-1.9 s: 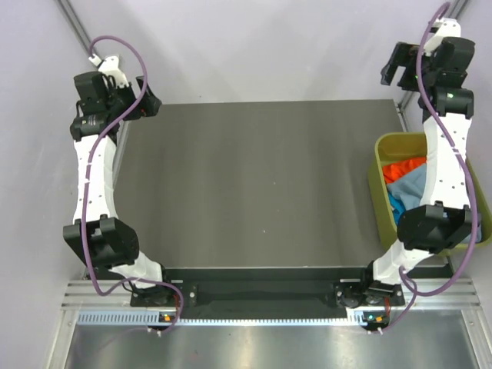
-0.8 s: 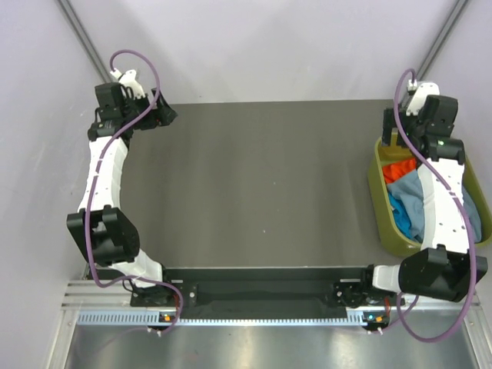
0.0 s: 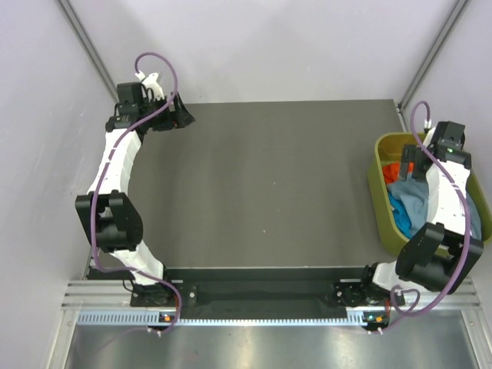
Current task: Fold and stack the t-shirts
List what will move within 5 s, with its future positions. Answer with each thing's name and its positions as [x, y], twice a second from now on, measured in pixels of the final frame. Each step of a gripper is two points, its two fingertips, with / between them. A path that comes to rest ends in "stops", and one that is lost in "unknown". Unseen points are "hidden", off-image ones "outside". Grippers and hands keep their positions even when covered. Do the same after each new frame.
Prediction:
grey-blue t-shirt: [434, 203] [434, 204] [432, 171] [391, 132] [330, 104] [269, 116] [243, 152] [254, 185] [255, 189] stops
robot's left gripper: [176, 122]/[195, 119] [175, 115]/[194, 113] [178, 116]/[197, 113] [189, 125]/[209, 123] [191, 138]/[209, 134] [190, 139]/[208, 135] [182, 137]/[201, 133] [184, 146]/[201, 143] [197, 194]/[210, 181] [185, 209]/[198, 194] [194, 198]/[195, 197]
robot's right gripper: [406, 180]/[438, 184] [418, 184]/[418, 184] [429, 139]/[430, 139] [365, 42]/[365, 42] outside outside [304, 68]/[304, 68] [317, 119]/[336, 108] [282, 99]/[304, 80] [281, 110]/[302, 93] [282, 110]/[302, 92]

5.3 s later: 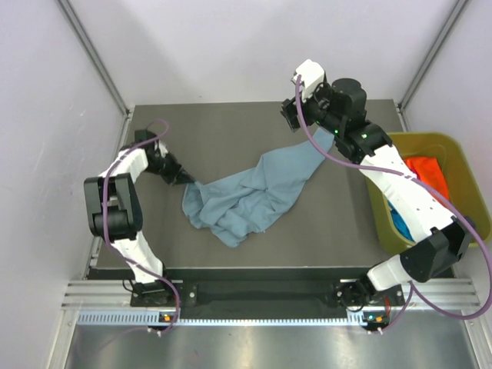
grey-blue t-shirt: [256, 189] [250, 135] [212, 116] [202, 126] [242, 158] stops
robot's left gripper: [196, 180]/[196, 180] [212, 75]/[212, 75] [177, 34]/[177, 34] [234, 39]/[234, 39] [308, 149]/[319, 153] [193, 112]/[208, 111] [184, 155]/[198, 154] [182, 155]/[197, 153] [184, 159]/[198, 156] [185, 164]/[200, 161] [188, 169]/[201, 166]
robot's right gripper: [282, 110]/[302, 93] [283, 108]/[303, 90] [284, 107]/[304, 90] [324, 89]/[350, 76] [351, 91]/[380, 82] [302, 132]/[317, 122] [250, 180]/[254, 170] [258, 208]/[262, 200] [252, 198]/[256, 190] [253, 190]/[253, 190] [261, 167]/[261, 167]

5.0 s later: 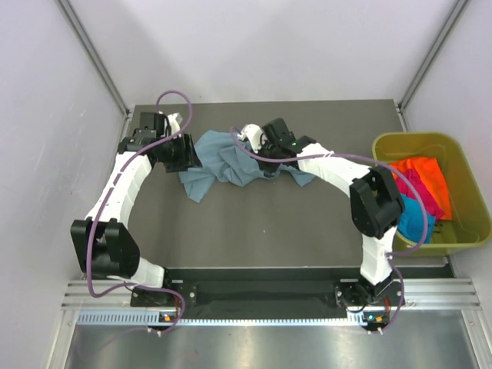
grey-blue t-shirt: [241, 161] [241, 162] [241, 162] [241, 162] [242, 161] [247, 154] [257, 141] [259, 139] [260, 139] [261, 137] [263, 134]
robot's left gripper: [188, 169]/[201, 166] [190, 185]/[205, 181] [192, 177]/[206, 172] [191, 176]/[205, 171] [190, 178]/[205, 173] [194, 183]/[208, 177] [198, 187]/[211, 181] [207, 190]/[221, 189] [203, 192]/[215, 192] [209, 196]/[220, 197] [215, 199]/[215, 199]
robot's right gripper: [261, 168]/[261, 168] [266, 112]/[266, 111] [249, 181]/[256, 171] [251, 192]/[258, 181] [257, 185]/[257, 185] [273, 103]/[273, 102] [283, 64]/[283, 64] [281, 67]/[281, 66] [284, 63]/[284, 62] [285, 64]/[285, 63] [290, 62]/[290, 62]

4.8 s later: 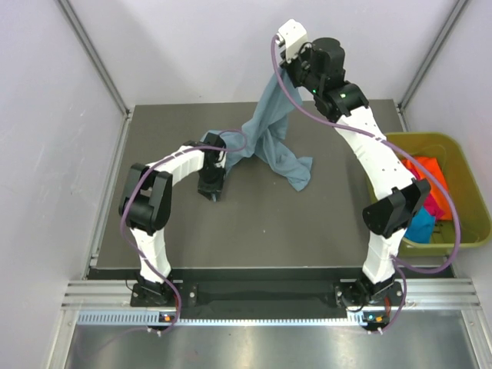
grey-blue t-shirt: [261, 136] [266, 131] [264, 121] [258, 106] [288, 102] [278, 159] [269, 194] [262, 198] [257, 188] [254, 182] [252, 176]
robot's left gripper: [211, 199]/[219, 200] [209, 181]/[209, 181] [147, 80]/[147, 80] [120, 43]/[120, 43] [63, 15]/[63, 15] [71, 29]/[71, 29] [162, 111]/[162, 111] [173, 121]/[173, 121] [174, 115]/[174, 115] [167, 116]/[167, 116] [157, 116]/[157, 116]
robot's right gripper: [289, 62]/[289, 62] [297, 60]/[297, 59] [358, 25]/[359, 25] [403, 6]/[403, 6] outside outside [340, 61]/[340, 61] [312, 108]/[312, 108] [309, 93]/[310, 93] [308, 87]/[308, 87] [301, 76]/[301, 76]

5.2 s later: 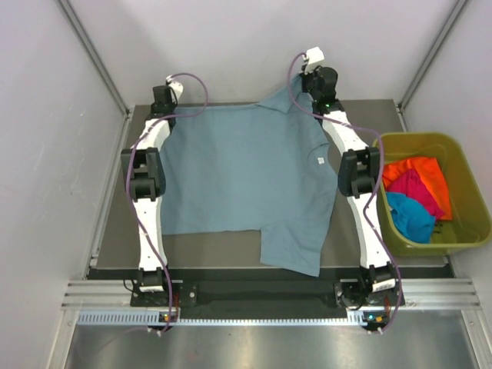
grey-blue t-shirt: [251, 174] [249, 173] [248, 177] [248, 185] [248, 192] stops
robot's left gripper: [156, 114]/[156, 114] [154, 111]/[154, 111] [147, 116]/[147, 116] [149, 129]/[149, 129] [154, 148]/[154, 148] [153, 156]/[153, 156] [156, 169]/[156, 169] [148, 180]/[161, 184] [154, 167]/[166, 167] [158, 167]/[165, 165] [156, 172]/[163, 170]
robot's right gripper: [302, 74]/[302, 74] [304, 83]/[304, 83] [310, 79]/[310, 79] [311, 125]/[311, 125] [315, 135]/[315, 135] [315, 143]/[315, 143] [313, 157]/[314, 157] [310, 166]/[310, 166] stops

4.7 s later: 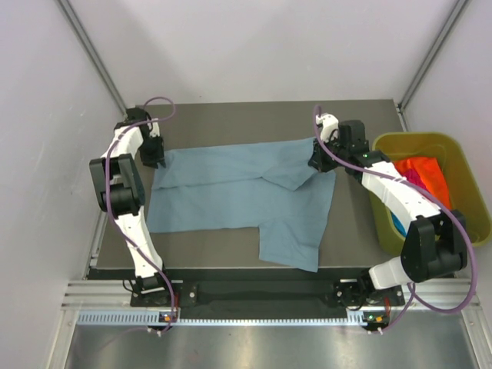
robot's left gripper: [158, 168]/[165, 167] [155, 172]/[160, 171] [158, 171]/[158, 171] [149, 172]/[154, 171] [166, 148]/[173, 147] [179, 177]/[185, 175] stops
robot's right gripper: [310, 163]/[310, 163] [309, 162]/[309, 162] [308, 160]/[308, 160] [307, 160]/[309, 159] [301, 163]/[309, 157] [277, 193]/[279, 188] [281, 194]/[283, 190] [285, 187]/[285, 187] [271, 179]/[271, 179] [286, 189]/[289, 185] [312, 174]/[316, 174]

